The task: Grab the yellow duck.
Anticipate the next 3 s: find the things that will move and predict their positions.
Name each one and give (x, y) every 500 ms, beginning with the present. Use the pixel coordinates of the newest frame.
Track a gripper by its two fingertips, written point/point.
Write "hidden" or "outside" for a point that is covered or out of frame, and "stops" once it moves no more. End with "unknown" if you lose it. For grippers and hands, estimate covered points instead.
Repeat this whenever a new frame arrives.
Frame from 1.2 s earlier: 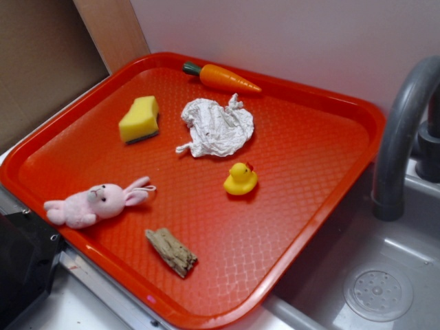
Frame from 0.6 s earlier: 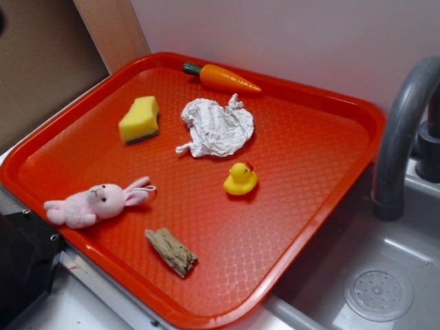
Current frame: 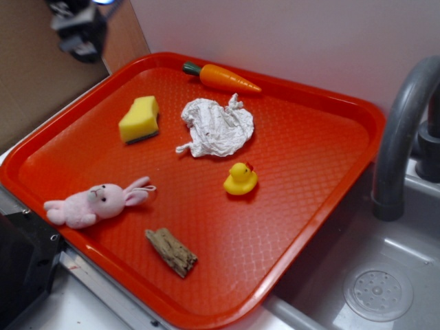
yellow rubber duck: (241, 179) (241, 179) (241, 179) (230, 158) (212, 122) (194, 87) (183, 65)
crumpled white paper: (217, 127) (217, 127) (217, 127) (216, 126) (213, 124) (210, 123) (208, 122)
robot's right gripper: outside/(108, 41) (235, 52)/(205, 100) (274, 115)/(236, 152) (267, 148)/(230, 181) (268, 163)/(244, 189) (229, 118)/(220, 147) (129, 17)/(141, 38)

